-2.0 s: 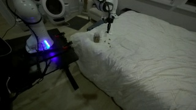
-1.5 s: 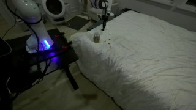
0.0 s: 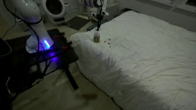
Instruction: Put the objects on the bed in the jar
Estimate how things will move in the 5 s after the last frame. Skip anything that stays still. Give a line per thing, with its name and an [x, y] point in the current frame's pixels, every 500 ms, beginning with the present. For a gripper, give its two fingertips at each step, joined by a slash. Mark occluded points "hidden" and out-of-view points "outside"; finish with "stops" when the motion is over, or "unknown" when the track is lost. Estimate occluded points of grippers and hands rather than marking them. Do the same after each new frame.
brown almond: [97, 30] [97, 36] stops
gripper: [98, 31]/[98, 31] [98, 31]/[98, 31] [101, 31]/[101, 31] [105, 33]/[105, 33] [106, 36]/[106, 34] [106, 38]/[106, 36] [106, 40]/[106, 37] [105, 42]/[105, 38] [105, 43]/[105, 41] [105, 42]/[105, 42] [106, 40]/[106, 40]

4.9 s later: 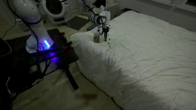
brown almond: [105, 40] [106, 34] [103, 33] [100, 32] [99, 32] [98, 32] [97, 32] [97, 35] [97, 36] stops
gripper: [106, 41]/[106, 41] [106, 35]/[106, 35] [104, 31]/[104, 31] [100, 32]/[100, 31] [99, 33]/[99, 32] [98, 32]/[98, 32] [97, 33]/[97, 33] [97, 33]/[97, 32] [98, 33]/[98, 33] [104, 33]/[104, 33] [106, 38]/[106, 37]

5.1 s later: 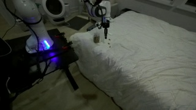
brown almond: [109, 43] [109, 43] [109, 43] [109, 43] [109, 43] [109, 44] [109, 44] [109, 44] [109, 39] [107, 34] [102, 29]
gripper: [106, 38]/[106, 38] [109, 44]/[109, 42] [115, 44]/[113, 41] [113, 44]/[111, 41] [111, 44]/[109, 41] [110, 46]/[109, 43] [110, 46]/[109, 45] [110, 45]/[110, 45] [111, 42]/[111, 42] [108, 34]/[108, 34] [102, 29]/[102, 29]

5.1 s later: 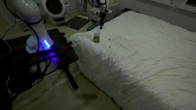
brown almond: [100, 29] [98, 31] [98, 32] [97, 33] [97, 34] [97, 36] stops
gripper: [101, 29]/[101, 29] [99, 31]/[99, 31] [98, 34]/[98, 34] [97, 34]/[97, 34] [97, 34]/[97, 34] [98, 33]/[98, 33] [103, 29]/[103, 29] [108, 31]/[108, 31] [108, 35]/[109, 33] [109, 37]/[111, 33] [110, 38]/[112, 34]

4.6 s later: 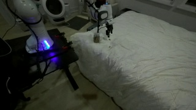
gripper: [109, 37]/[112, 34] [110, 38]/[112, 34] [109, 38]/[110, 35] [108, 41]/[110, 37] [109, 41]/[111, 38] [110, 40]/[110, 40] [110, 40]/[111, 39] [111, 36]/[111, 36] [109, 38]/[110, 36] [109, 39]/[109, 37] [108, 40]/[109, 37]

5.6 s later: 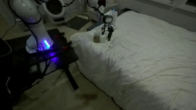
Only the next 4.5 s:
brown almond: [110, 40] [110, 40] [110, 40] [109, 37] [108, 33] [103, 30] [99, 31] [98, 32] [98, 34] [97, 36]
gripper: [109, 41]/[110, 39] [109, 41]/[110, 39] [110, 40]/[110, 40] [111, 39]/[111, 39] [108, 33]/[108, 33] [103, 30]/[103, 30] [99, 31]/[99, 31] [98, 33]/[98, 33] stops

